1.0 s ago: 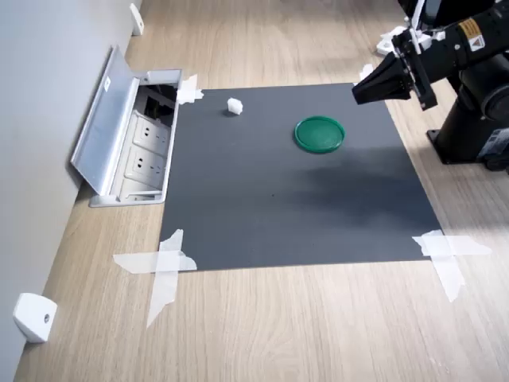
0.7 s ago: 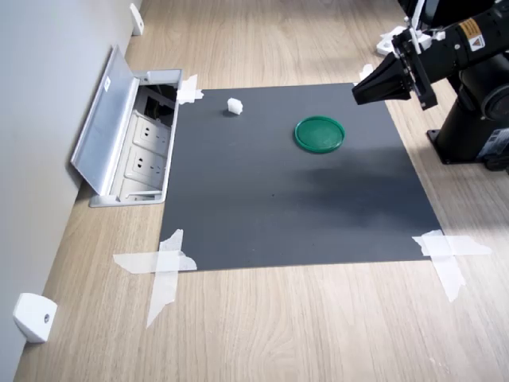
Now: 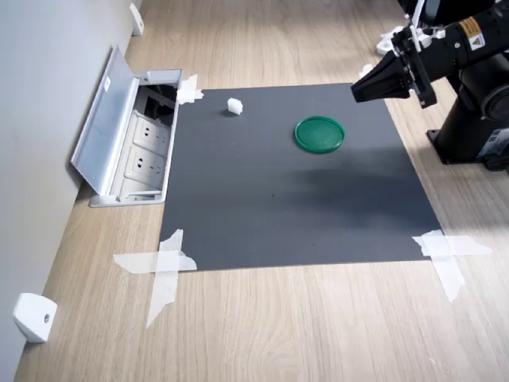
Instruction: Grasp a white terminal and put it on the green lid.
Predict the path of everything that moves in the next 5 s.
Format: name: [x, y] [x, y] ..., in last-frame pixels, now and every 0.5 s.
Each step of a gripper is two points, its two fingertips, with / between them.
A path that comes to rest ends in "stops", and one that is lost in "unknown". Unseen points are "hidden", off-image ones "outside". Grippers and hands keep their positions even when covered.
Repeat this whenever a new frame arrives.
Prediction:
white terminal: [235, 106] [235, 106] [235, 106] [235, 106] [235, 106] [235, 106] [235, 106] [235, 106] [235, 106] [260, 105] [286, 104]
black robot gripper: [356, 99]/[352, 89] [356, 99]/[352, 89] [358, 84]/[354, 74] [337, 81]/[331, 74] [311, 83]/[302, 68] [280, 80]/[270, 58] [261, 86]/[252, 64] [251, 100]/[243, 81] [240, 115]/[234, 97] [266, 113]/[259, 98] [292, 112]/[284, 98]

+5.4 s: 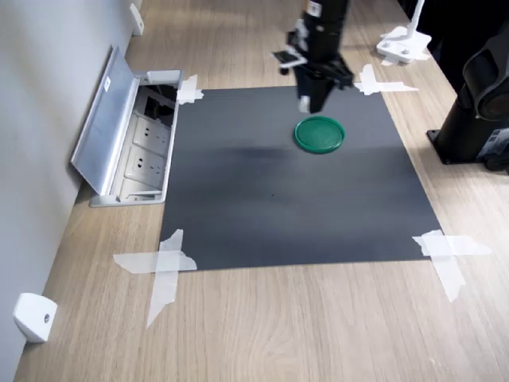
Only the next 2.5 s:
white terminal: [307, 103] [322, 119] [321, 127] stops
black robot gripper: [313, 111]/[304, 99] [328, 126]/[319, 115] [328, 133]/[318, 120] [330, 130]/[315, 111] [335, 93]/[326, 80] [343, 42]/[339, 30]

